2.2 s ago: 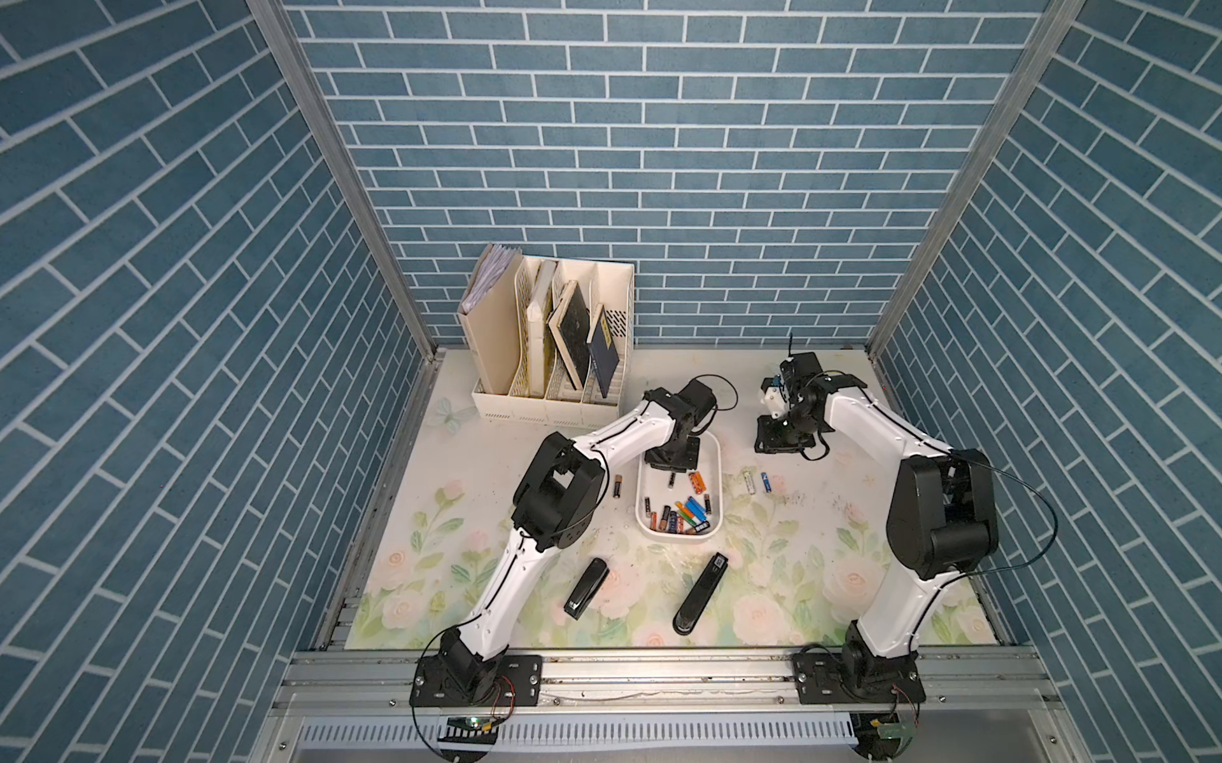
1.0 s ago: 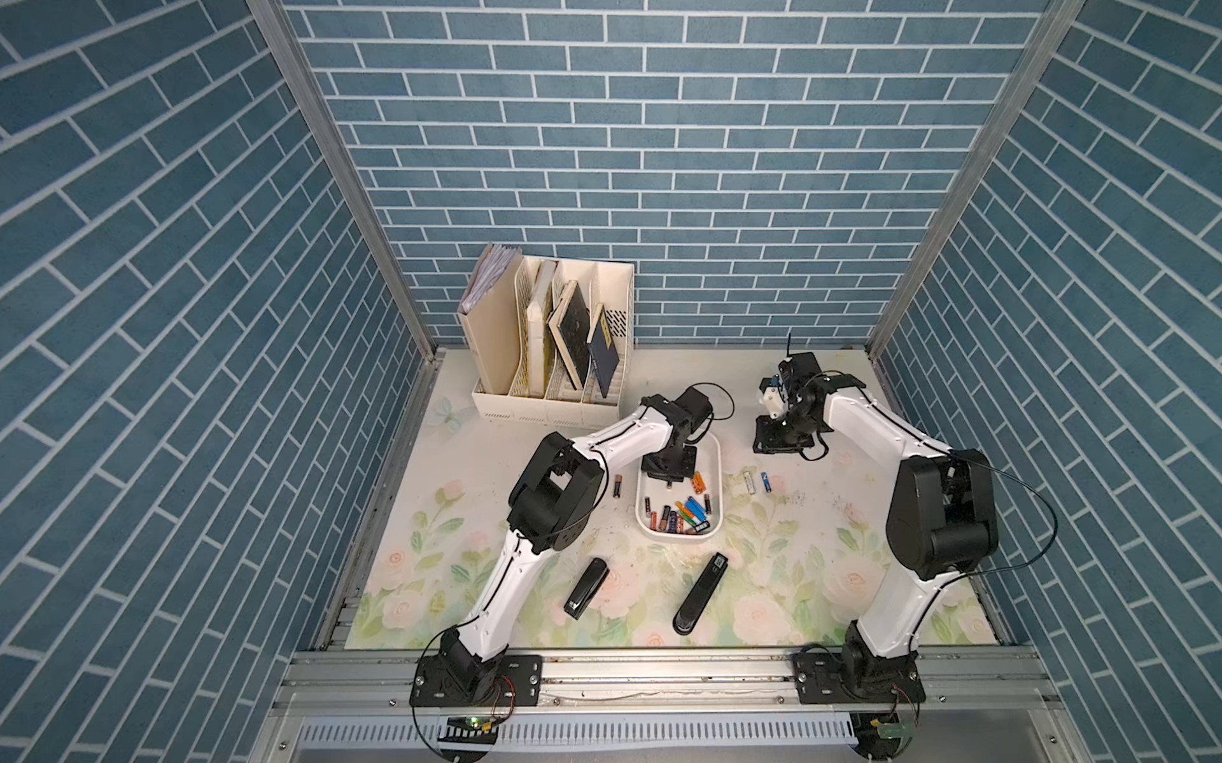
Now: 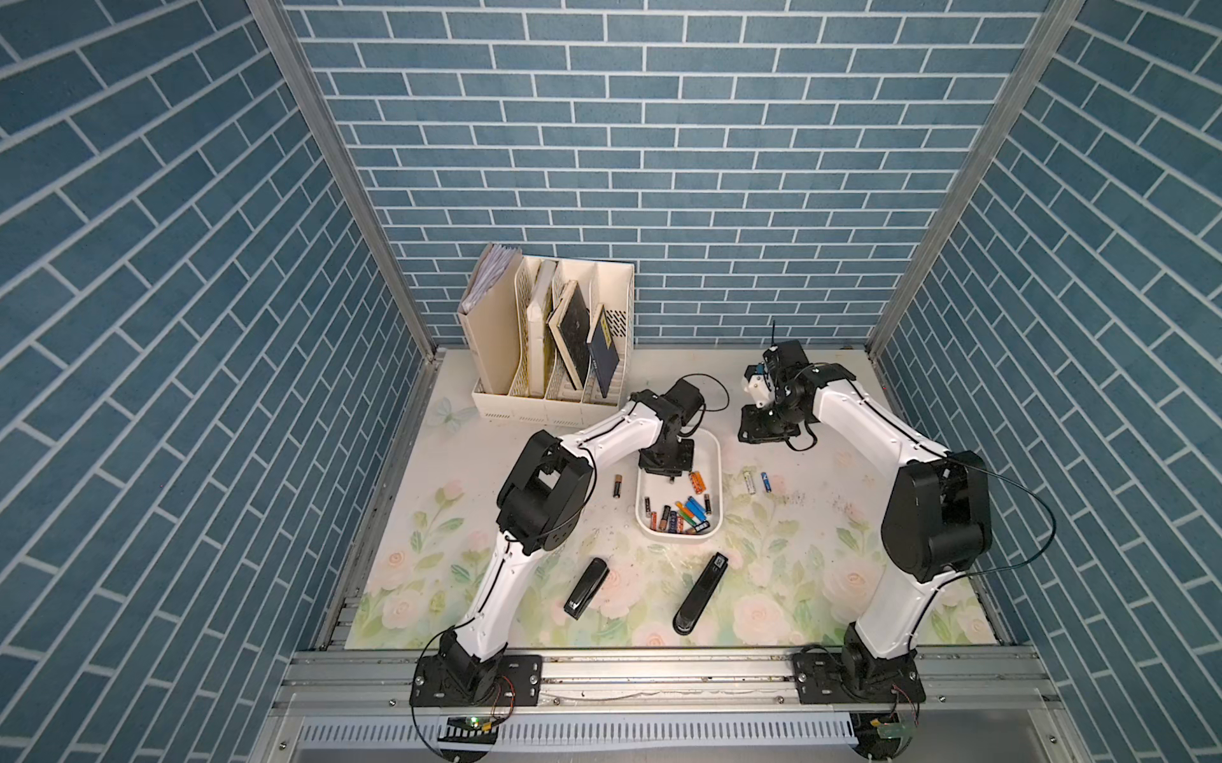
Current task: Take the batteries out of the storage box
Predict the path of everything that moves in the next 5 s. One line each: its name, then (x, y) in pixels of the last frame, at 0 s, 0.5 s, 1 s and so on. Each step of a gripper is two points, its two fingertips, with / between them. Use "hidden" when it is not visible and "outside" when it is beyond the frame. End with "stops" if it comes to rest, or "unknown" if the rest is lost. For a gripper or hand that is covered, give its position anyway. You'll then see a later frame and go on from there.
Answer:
small black battery: (672, 475) (651, 461) (611, 476) (595, 483) stops
robot's left gripper: (671, 473)/(677, 473) (651, 450)/(658, 449) (587, 476)/(594, 475) (595, 483)/(601, 482) (600, 484)/(606, 484) (598, 484)/(610, 483) (597, 480)/(611, 478) (599, 466)/(615, 464) stops
robot's right gripper: (739, 438)/(752, 438) (719, 439)/(732, 438) (698, 438)/(711, 436) (695, 443)/(709, 440) (695, 445)/(708, 443) (695, 445)/(708, 443) (691, 460)/(704, 458) (686, 480)/(698, 477) (685, 485)/(696, 482) (681, 490)/(688, 487) (675, 480)/(680, 478)

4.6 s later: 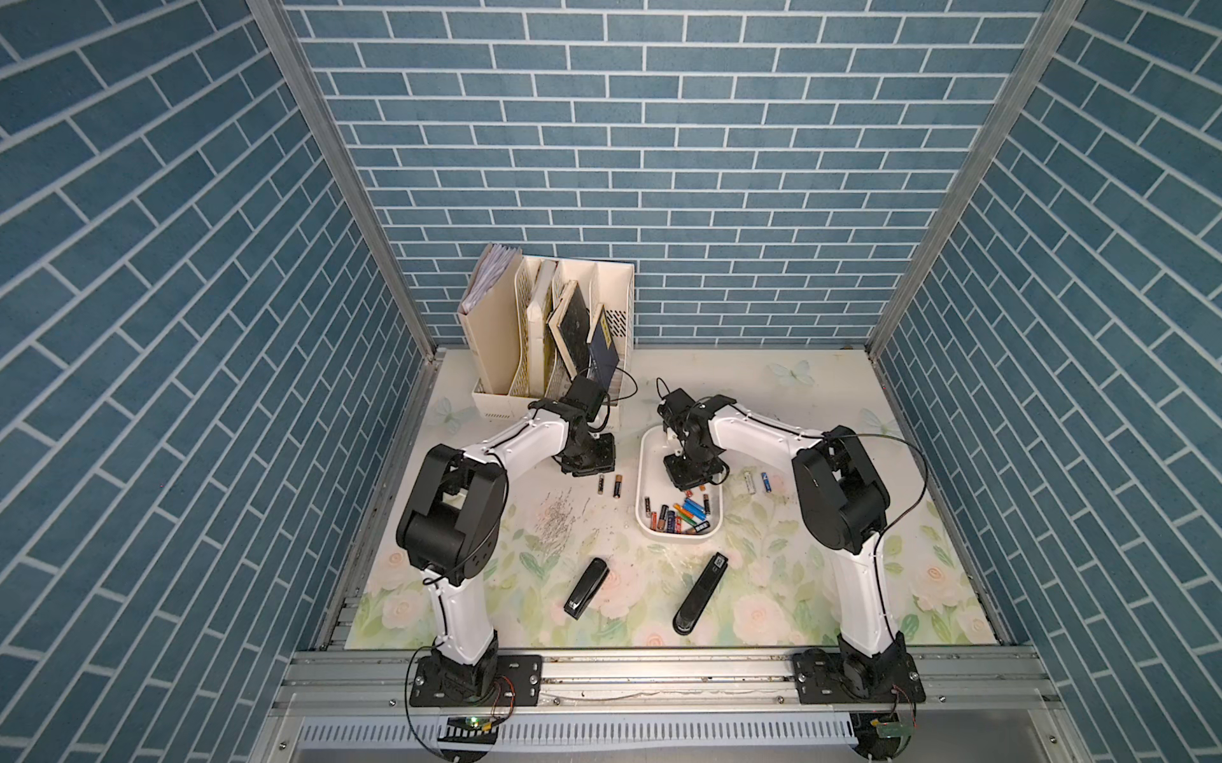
red-orange battery: (689, 486) (699, 465) (708, 444) (774, 462) (782, 471) stops
robot's right gripper: (681, 488)/(687, 487) (672, 473)/(678, 472) (704, 441)/(709, 440) (772, 457)/(778, 457) (780, 473)/(785, 473) (779, 477)/(785, 477) (779, 481)/(784, 481) (778, 481)/(785, 481) (776, 482)/(787, 481) stops

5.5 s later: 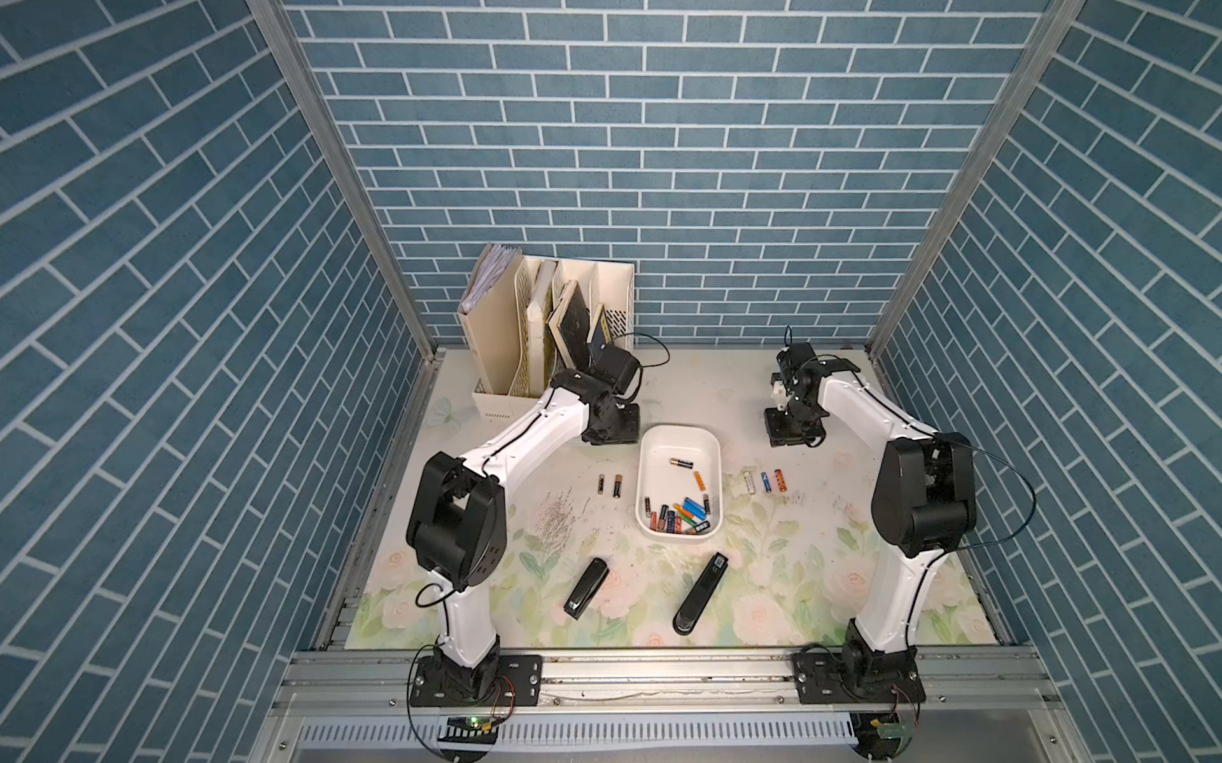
black and copper battery: (663, 517) (663, 517) (663, 517) (663, 517) (663, 517) (663, 517) (663, 502) (661, 493) (660, 492) (661, 488) (663, 482)
robot's left gripper: (615, 437)/(635, 436) (671, 479)/(692, 482) (677, 492)/(697, 496) (667, 494)/(686, 498) (658, 501)/(672, 504) (660, 508)/(668, 509) (667, 490)/(674, 491) (657, 481)/(671, 484) (657, 489)/(669, 491) stops

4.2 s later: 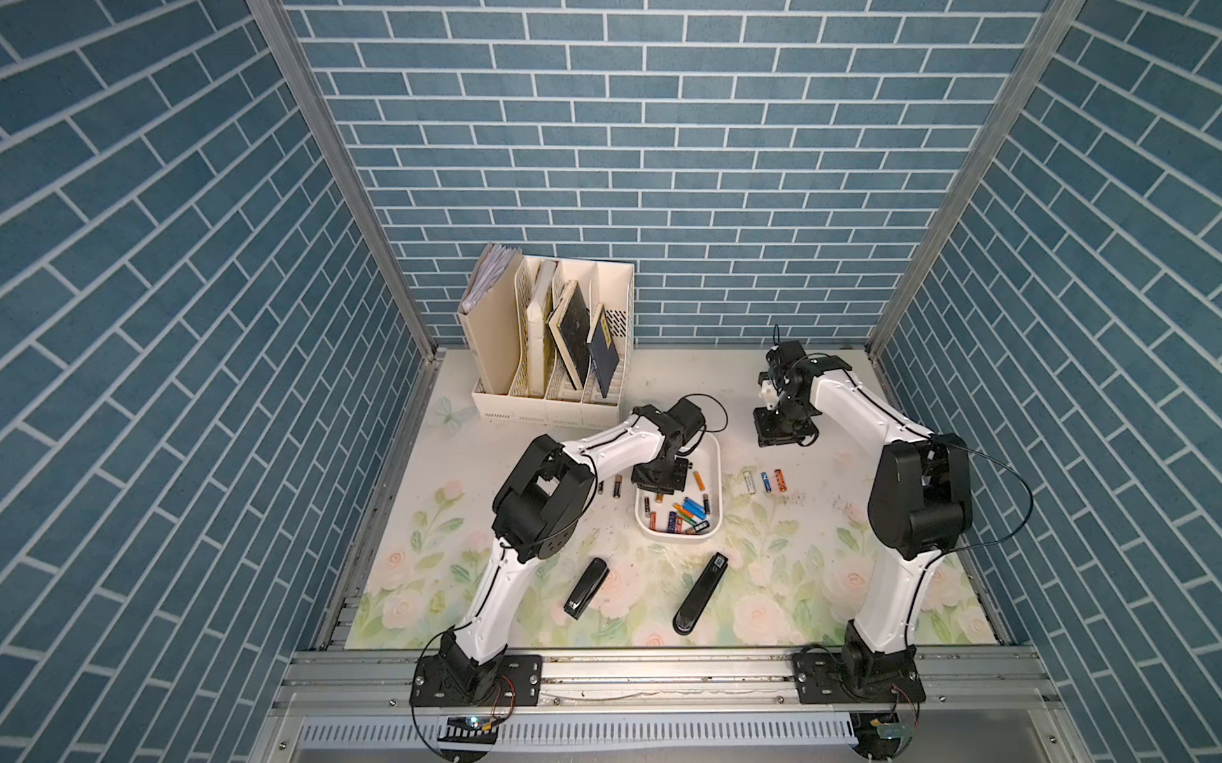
black and copper battery: (659, 492) (662, 486) (665, 479) (649, 475) (606, 474) (579, 478) (583, 483) (585, 485) stops
robot's left gripper: (658, 491)/(666, 492) (660, 491)/(667, 492) (664, 484)/(671, 485) (661, 462)/(668, 462) (614, 450)/(621, 449) (578, 477)/(585, 476) (582, 484)/(589, 484) (584, 483)/(592, 482) (583, 481)/(594, 480) stops
robot's right gripper: (761, 444)/(775, 443) (757, 444)/(772, 443) (755, 444)/(769, 443) (753, 444)/(767, 443) (752, 444)/(766, 442) (753, 442)/(767, 441) (752, 444)/(766, 443) (752, 444)/(766, 443) (752, 445)/(766, 444) (740, 437)/(754, 435) (727, 438)/(740, 435)

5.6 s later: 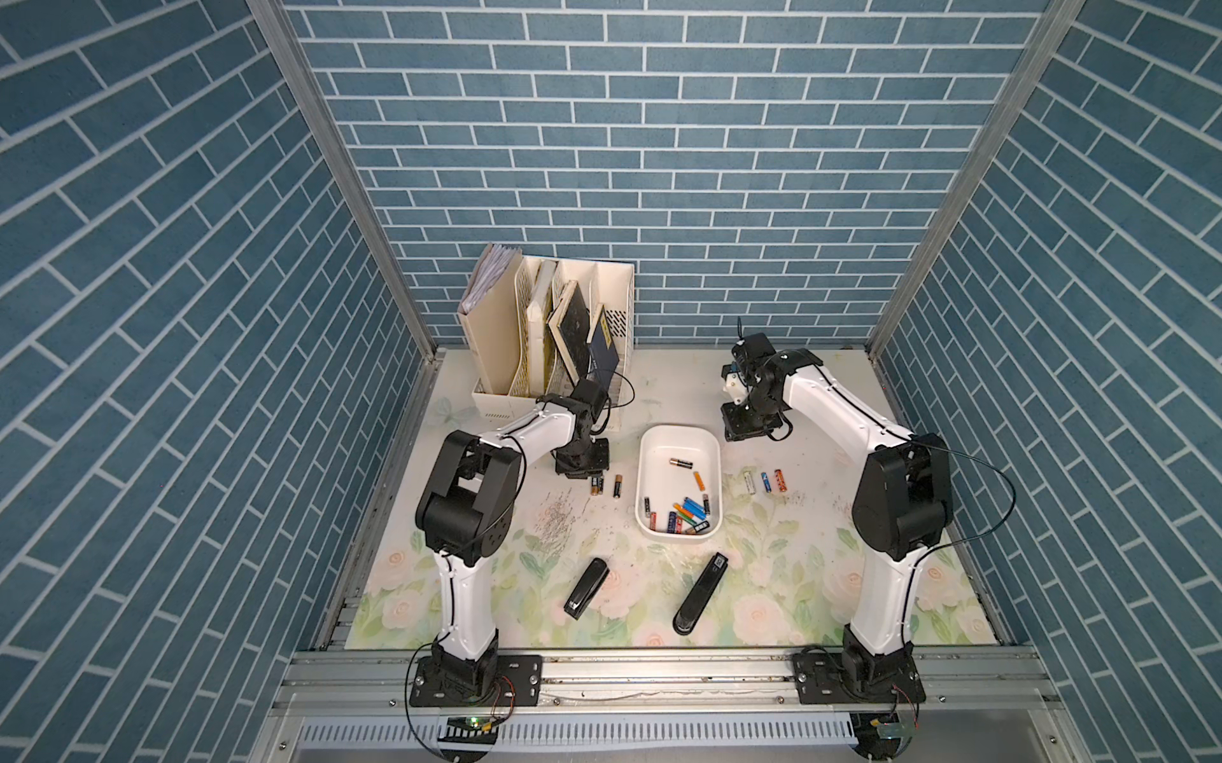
robot's right gripper: (727, 438)/(741, 435) (727, 439)/(741, 436) (727, 440)/(741, 438) (727, 440)/(741, 438) (727, 441)/(741, 438) (719, 444)/(733, 440) (695, 496)/(708, 489) (686, 511)/(693, 507) (689, 509)/(696, 505) (689, 509)/(694, 506) (677, 497)/(681, 494)

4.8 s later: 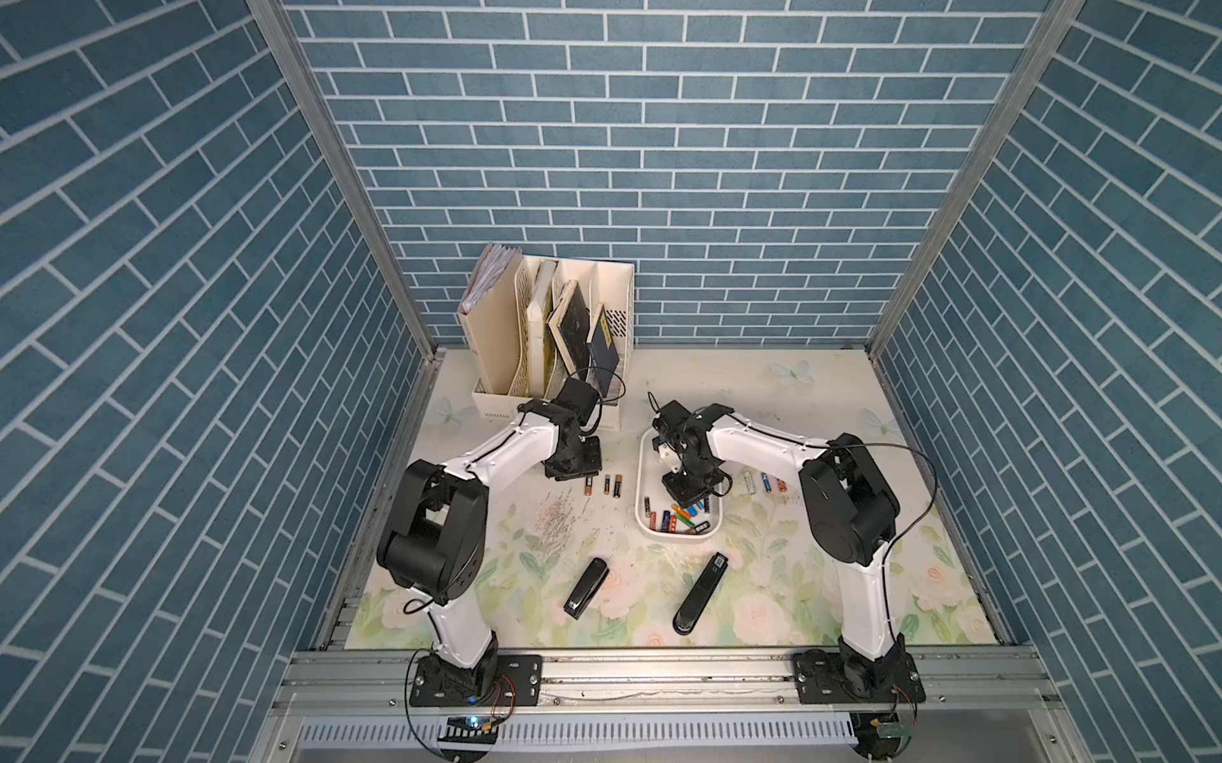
blue battery: (689, 505) (685, 500) (697, 482) (719, 457) (741, 431) (787, 453) (796, 473) stops
robot's right gripper: (682, 505)/(687, 502) (677, 496)/(682, 493) (677, 491)/(682, 488) (683, 470)/(688, 468) (737, 425)/(743, 424) (791, 448)/(797, 448) (791, 473)/(797, 473) stops

